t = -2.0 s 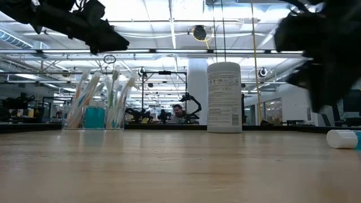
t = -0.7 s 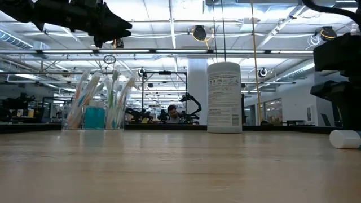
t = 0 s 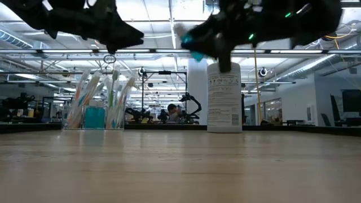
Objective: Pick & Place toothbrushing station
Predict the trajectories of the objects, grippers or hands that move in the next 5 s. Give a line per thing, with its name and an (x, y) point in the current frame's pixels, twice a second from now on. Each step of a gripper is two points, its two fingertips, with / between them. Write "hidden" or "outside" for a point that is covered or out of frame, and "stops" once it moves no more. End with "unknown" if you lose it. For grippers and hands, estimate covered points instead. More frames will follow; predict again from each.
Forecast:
small teal mouthwash bottle with white cap: (190, 43) (170, 86) (168, 83) (167, 81) (166, 80) (166, 80) (150, 87) (109, 76) (96, 83) (101, 100) (103, 111)
robot's left gripper: (143, 41)/(142, 35) (154, 71)/(157, 66) (157, 80)/(161, 76) (159, 76)/(161, 74) (159, 78)/(162, 72) (159, 77)/(161, 74) (145, 81)/(147, 79) (106, 54)/(108, 53) (94, 74)/(97, 74) (99, 91)/(102, 92) (101, 99)/(105, 100)
robot's right gripper: (185, 41)/(187, 34) (169, 89)/(170, 80) (168, 86)/(169, 77) (166, 85)/(167, 76) (165, 84)/(167, 74) (166, 84)/(167, 75) (164, 87)/(168, 74) (161, 90)/(165, 79) stops

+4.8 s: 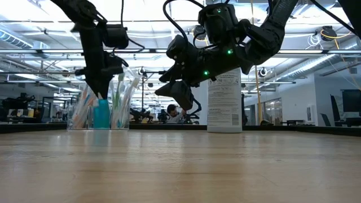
robot's left gripper: (101, 98)/(104, 98) (103, 97)/(110, 98) (106, 71)/(109, 71) (104, 29)/(105, 29) (100, 27)/(100, 27) (98, 35)/(98, 35) (97, 41)/(97, 40) (97, 54)/(97, 54) stops
robot's right gripper: (160, 91)/(164, 80) (160, 91)/(164, 80) (169, 62)/(172, 59) (219, 38)/(219, 38) (266, 33)/(266, 33) (281, 38)/(281, 38) (281, 43)/(281, 43) stops

